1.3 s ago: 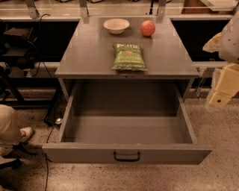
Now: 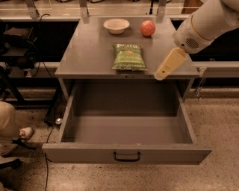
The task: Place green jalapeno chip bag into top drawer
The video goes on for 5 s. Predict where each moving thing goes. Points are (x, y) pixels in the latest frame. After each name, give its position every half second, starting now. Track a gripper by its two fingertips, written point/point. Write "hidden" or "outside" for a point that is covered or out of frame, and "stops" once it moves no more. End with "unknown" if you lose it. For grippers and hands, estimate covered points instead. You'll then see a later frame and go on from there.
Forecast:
green jalapeno chip bag: (129, 57) (129, 57) (129, 57) (129, 57) (129, 57) (129, 57) (131, 55) (138, 51) (145, 50) (149, 53) (150, 59)
robot gripper: (158, 77)/(173, 36) (151, 75)/(166, 38) (144, 72)/(159, 40) (135, 72)/(150, 42) (126, 72)/(142, 44) (121, 70)/(136, 47) (122, 66)/(133, 52) (136, 56)/(140, 49) (145, 51)/(148, 47) (152, 51)/(154, 48) (155, 58)/(158, 54)

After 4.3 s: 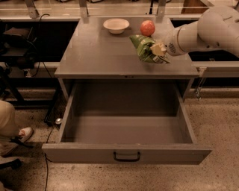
green jalapeno chip bag: (149, 50) (150, 57) (153, 68) (156, 83) (154, 101) (154, 104) (152, 102) (153, 101) (152, 102) (151, 105) (150, 110)
robot gripper: (151, 49)/(153, 46) (154, 56)/(156, 52) (161, 68)/(163, 62) (165, 83)/(167, 77) (162, 100)/(164, 95) (157, 103)/(159, 98) (153, 101)/(156, 97) (152, 100)/(155, 97) (152, 101)/(154, 97) (151, 103)/(156, 98) (153, 109)/(163, 99)

